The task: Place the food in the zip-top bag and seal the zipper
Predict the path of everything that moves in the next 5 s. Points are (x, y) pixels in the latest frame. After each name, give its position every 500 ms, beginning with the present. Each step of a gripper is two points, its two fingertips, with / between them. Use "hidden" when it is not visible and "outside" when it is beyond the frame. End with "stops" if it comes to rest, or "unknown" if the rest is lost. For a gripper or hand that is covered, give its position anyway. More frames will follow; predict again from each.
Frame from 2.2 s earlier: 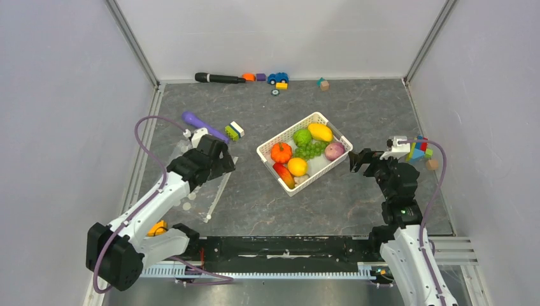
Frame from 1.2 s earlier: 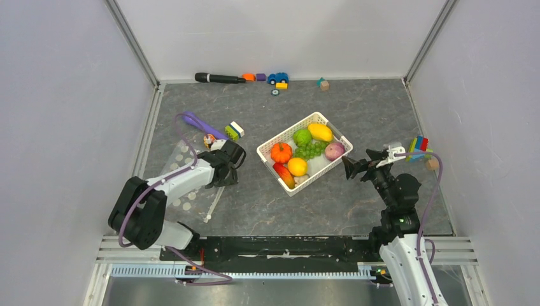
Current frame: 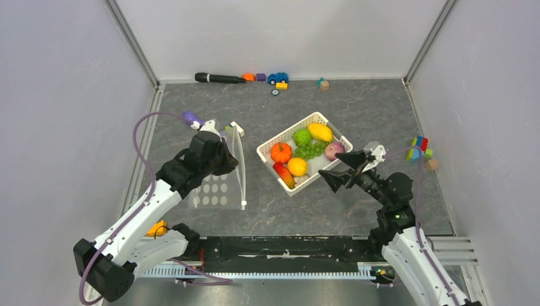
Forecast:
clear dotted zip-top bag: (219, 174) (229, 173) (230, 175) (233, 174) (241, 175) (244, 176) (242, 172) (239, 168) stops
robot's left gripper: (237, 162)/(237, 162) (248, 163)/(248, 163) (246, 164)/(246, 164) (244, 164)/(244, 164) (210, 161)/(210, 161) (229, 165)/(229, 165) (239, 160)/(239, 160) stops
robot's right gripper: (319, 170)/(334, 154) (263, 171)/(279, 154) (250, 161)/(268, 151) (253, 157)/(261, 152) (270, 156)/(270, 156) (266, 163)/(272, 156) (251, 171)/(261, 147) (280, 166)/(295, 147) (292, 174)/(311, 163) (286, 169)/(307, 160) (285, 166)/(299, 159)

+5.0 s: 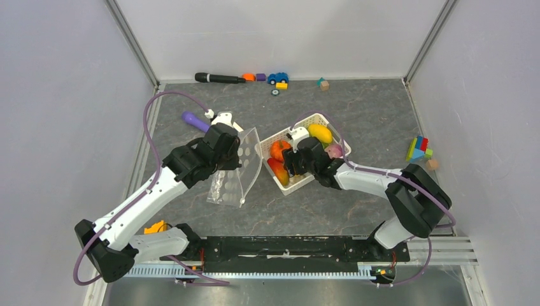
clear dotted zip-top bag: (235, 170) (235, 170) (235, 172) (236, 177) (236, 191) (247, 181) (252, 183) (251, 182) stops
round yellow-orange fruit: (296, 166) (290, 159) (267, 156) (253, 152) (253, 148) (253, 156) (241, 188) stops
robot's left gripper: (238, 158)/(238, 158) (237, 158)/(237, 158) (240, 159)/(240, 159) (242, 160)/(242, 160) (249, 162)/(249, 162) (251, 160)/(251, 160) (251, 162)/(251, 162) (248, 160)/(248, 160) (246, 158)/(246, 158) stops
robot's right gripper: (286, 165)/(299, 159) (290, 157)/(304, 149) (265, 162)/(273, 147) (249, 157)/(257, 142) (247, 152)/(258, 140) (247, 156)/(258, 143) (246, 160)/(262, 142) (255, 159)/(271, 137) (281, 144)/(302, 129) (279, 148)/(294, 135) (274, 142)/(281, 135)

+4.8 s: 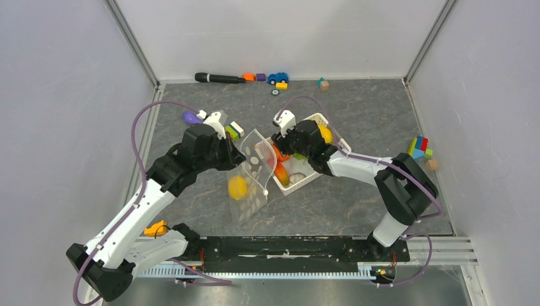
small orange pumpkin: (281, 151) (281, 151) (281, 150) (287, 142) (281, 141) (265, 154) (254, 170) (251, 176) stops
robot's right gripper: (274, 143)/(284, 133) (275, 142)/(279, 138) (277, 142)/(277, 142) (286, 131)/(286, 131) (285, 129)/(285, 129) (261, 148)/(261, 148) (258, 150)/(261, 146) (255, 160)/(269, 140) (282, 139)/(303, 124) (297, 147)/(317, 134) (296, 150)/(313, 138)

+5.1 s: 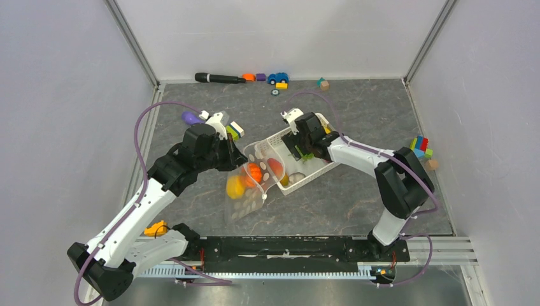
green grape bunch: (308, 152) (308, 151) (305, 144) (301, 140) (279, 152) (263, 161) (264, 165) (261, 176) (254, 192) (249, 197) (247, 196)
robot's right gripper: (296, 151)/(312, 138) (296, 147)/(310, 137) (305, 139)/(306, 139) (302, 128)/(303, 128) (273, 139)/(273, 139) (255, 147)/(255, 147) (258, 148)/(258, 147) (258, 160)/(258, 160) (255, 174)/(258, 168) (254, 177)/(266, 157) (274, 144)/(294, 127)

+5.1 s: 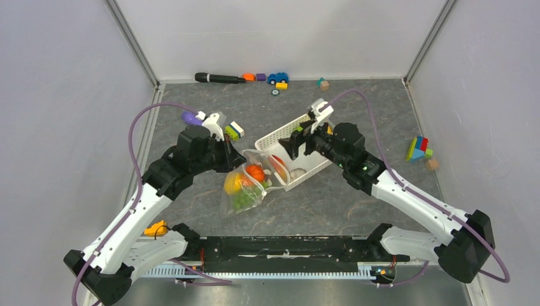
small orange pumpkin: (254, 175) (246, 167) (247, 167) (246, 167) (248, 168) (249, 169) stops
green grape bunch: (247, 196) (242, 188) (239, 188) (239, 188) (239, 188) (240, 189) (240, 190) stops
red-orange mango: (280, 169) (280, 169) (281, 168) (284, 168) (289, 169) (291, 162) (286, 151) (263, 164) (261, 163) (260, 165) (259, 171)
robot's left gripper: (245, 159)/(245, 159) (234, 152)/(234, 152) (233, 152)/(233, 152) (233, 152)/(233, 152) (234, 153)/(234, 153) (236, 154)/(236, 154) stops
robot's right gripper: (280, 139)/(299, 124) (283, 156)/(301, 145) (274, 156)/(290, 146) (269, 162)/(282, 153) (279, 160)/(286, 156) (282, 149)/(291, 145) (274, 139)/(281, 131) (251, 159)/(256, 148) (250, 155)/(256, 146) (249, 158)/(255, 149) (250, 166)/(255, 156)

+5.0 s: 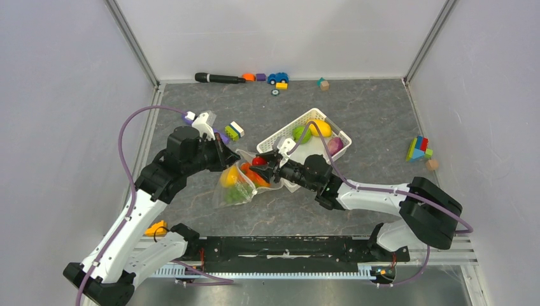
clear dotted zip-top bag: (243, 178) (243, 178) (242, 178) (242, 178) (243, 178) (248, 172) (252, 163) stops
round yellow-orange fruit: (229, 178) (229, 178) (229, 178) (229, 178) (229, 178) (241, 173) (249, 167) stops
small orange pumpkin: (250, 172) (250, 173) (249, 173) (249, 173) (249, 173) (253, 167) (253, 155) (248, 154) stops
green grape bunch: (237, 193) (237, 193) (235, 194) (235, 194) (235, 194) (246, 188) (262, 183) (258, 180) stops
red-orange mango: (260, 171) (254, 175) (254, 177) (255, 177) (255, 177) (243, 175) stops
robot's right gripper: (250, 166)/(255, 156) (247, 172)/(257, 155) (255, 175)/(268, 153) (273, 183)/(286, 169) (274, 178)/(277, 175) (266, 169)/(266, 169) (262, 142)/(262, 142) (260, 145)/(267, 136) (276, 130)/(296, 115) (292, 135)/(314, 129) (291, 139)/(312, 135)

